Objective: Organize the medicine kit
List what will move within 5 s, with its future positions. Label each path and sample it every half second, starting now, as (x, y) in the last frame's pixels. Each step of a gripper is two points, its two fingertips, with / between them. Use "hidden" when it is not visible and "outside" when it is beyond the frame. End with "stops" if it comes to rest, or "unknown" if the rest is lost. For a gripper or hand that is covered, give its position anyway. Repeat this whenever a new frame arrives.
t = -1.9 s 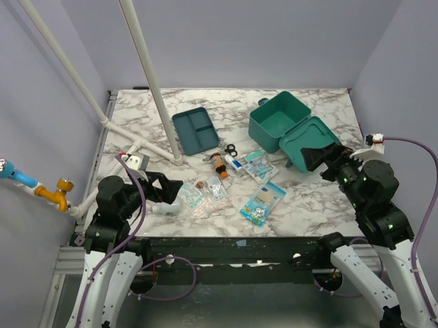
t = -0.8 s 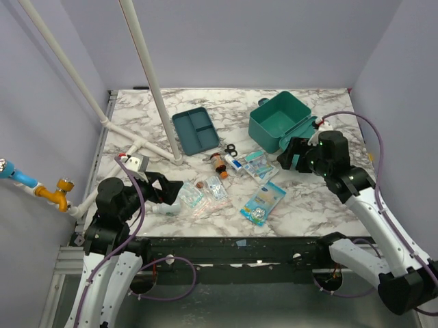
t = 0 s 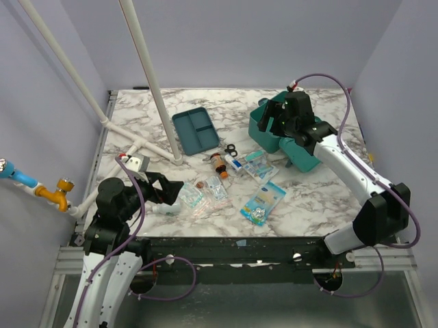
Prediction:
green medicine box with hinged lid: (292, 133) (292, 133) (292, 133) (292, 133) (293, 112) (300, 119) (308, 129) (309, 138) (297, 145) (293, 146) (293, 146)
teal and white gauze packet: (260, 167) (260, 167) (260, 167) (260, 167) (260, 167) (260, 167) (260, 167) (260, 168) (251, 172) stops
robot's right gripper: (259, 124)/(279, 128) (254, 109)/(270, 117) (250, 104)/(264, 113) (252, 110)/(260, 115) (257, 112)/(257, 112) (266, 121)/(266, 121) (279, 139)/(279, 139) (279, 152)/(279, 152) (267, 164)/(267, 164) (264, 162)/(277, 159) (273, 161)/(292, 163)

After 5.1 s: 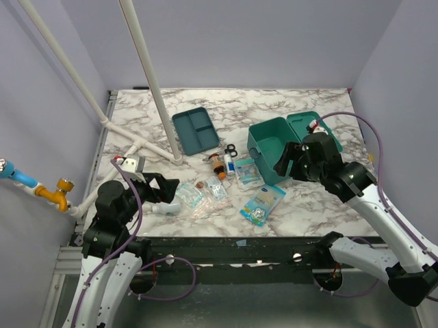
blue cotton swab pouch: (263, 203) (263, 203) (263, 203) (263, 203) (261, 203) (265, 206) (261, 210) (252, 183) (265, 144) (280, 133) (275, 143)
robot's right gripper: (276, 167)/(294, 171) (275, 198)/(291, 205) (269, 203)/(282, 212) (265, 204)/(276, 213) (266, 204)/(269, 207) (272, 208)/(272, 208) (268, 210)/(268, 210) (259, 181)/(259, 181) (270, 143)/(270, 143) (286, 131)/(286, 131) (278, 140)/(278, 140)

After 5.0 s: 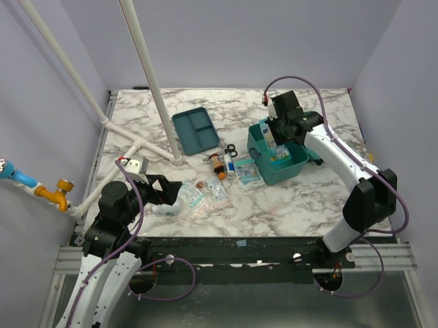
blue cotton swab pouch: (275, 142) (270, 155) (269, 156) stops
brown bottle with orange cap: (218, 166) (218, 166) (217, 166) (216, 166) (216, 167) (216, 167) (216, 167) (216, 166) (216, 165) (229, 139) (270, 136)
robot's right gripper: (279, 139)/(279, 139) (270, 160)/(270, 160) (271, 161)/(277, 159) (276, 132)/(290, 129) (251, 134)/(266, 130) (211, 154)/(226, 149) (204, 162)/(219, 158) (208, 167)/(221, 163) (210, 163)/(218, 161) (221, 131)/(230, 129) (266, 130)/(276, 128)

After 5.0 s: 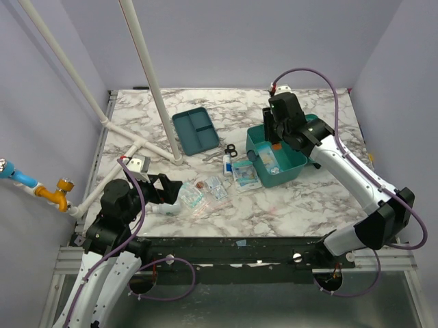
brown bottle with orange cap: (273, 136) (279, 149) (281, 152) (281, 156) (283, 156) hidden hidden (283, 156) stops
robot's right gripper: (268, 131)/(278, 130) (273, 146)/(282, 144) (276, 151)/(284, 148) (276, 157)/(286, 153) (278, 140)/(291, 136) (260, 126)/(275, 122) (217, 163)/(231, 156) (212, 188)/(225, 183) (212, 191)/(224, 187) (217, 191)/(220, 190) (222, 190)/(222, 190)

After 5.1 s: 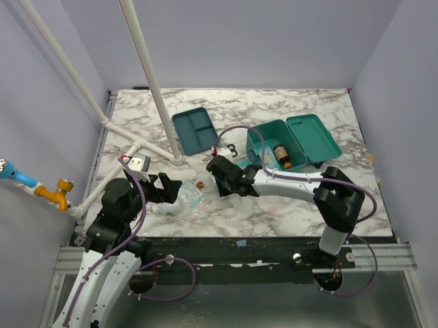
small clear packet of wipes: (219, 184) (228, 164) (248, 136) (269, 139) (270, 156) (270, 159) (270, 160) hidden (270, 160) stops
robot's left gripper: (158, 176)/(181, 181) (158, 176)/(181, 181) (158, 176)/(181, 181) (158, 176)/(181, 181) (158, 176)/(181, 181) (158, 176)/(181, 181) (158, 176)/(181, 181) (158, 176)/(181, 181) (154, 178)/(178, 181) (130, 181)/(156, 175) (106, 194)/(129, 177)
robot's right gripper: (222, 188)/(222, 188) (228, 166)/(228, 166) (254, 136)/(254, 136) (278, 139)/(278, 139) (275, 160)/(275, 160) (271, 165)/(278, 163) (270, 137)/(284, 135) (230, 156)/(243, 151) (193, 187)/(206, 181) (180, 205)/(194, 189) (179, 214)/(182, 191)

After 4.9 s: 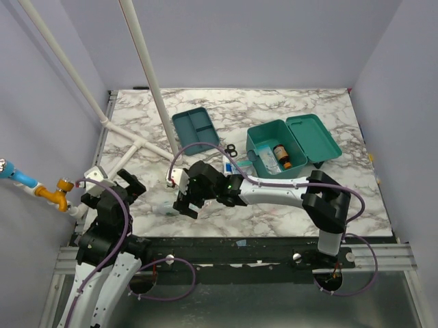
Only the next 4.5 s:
white plastic bottle: (166, 208) (166, 208) (166, 208) (167, 208) (174, 189) (216, 158) (259, 134) (270, 147) (272, 152) (273, 152)
robot's left gripper: (109, 191)/(132, 176) (99, 199)/(120, 180) (98, 199)/(119, 180) (98, 199)/(119, 180) (98, 199)/(119, 179) (98, 198)/(120, 178) (100, 197)/(121, 178) (101, 195)/(123, 177) (114, 187)/(138, 174) (137, 179)/(162, 176)
robot's right gripper: (180, 213)/(185, 190) (171, 215)/(170, 192) (170, 217)/(169, 198) (172, 211)/(172, 207) (178, 198)/(179, 190) (221, 147)/(227, 140) (262, 137)/(270, 134) (273, 154)/(281, 151) (279, 159)/(286, 156) (278, 145)/(293, 139)

